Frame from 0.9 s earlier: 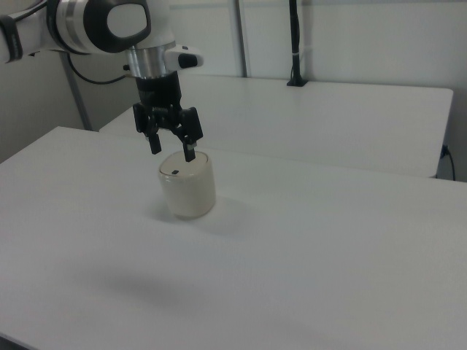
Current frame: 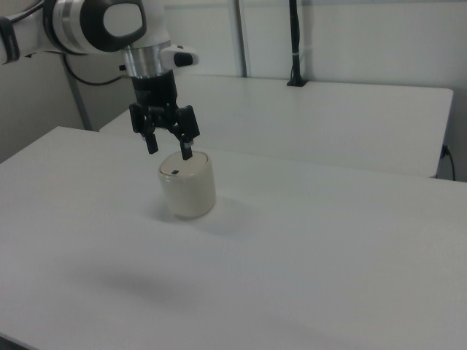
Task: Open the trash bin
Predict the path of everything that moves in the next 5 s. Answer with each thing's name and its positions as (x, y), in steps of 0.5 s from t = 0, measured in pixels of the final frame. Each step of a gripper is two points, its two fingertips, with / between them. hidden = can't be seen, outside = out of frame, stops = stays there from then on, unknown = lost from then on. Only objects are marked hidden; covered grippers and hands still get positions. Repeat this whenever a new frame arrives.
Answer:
gripper: (186, 158)/(155, 153) (163, 150)/(132, 148) (150, 154)/(141, 153) (155, 151)/(155, 151) (173, 161)/(173, 161) (181, 169)/(181, 169) (182, 161)/(181, 160) (179, 166)/(179, 166) (163, 159)/(162, 159) (153, 140)/(148, 139) (163, 137)/(133, 134)

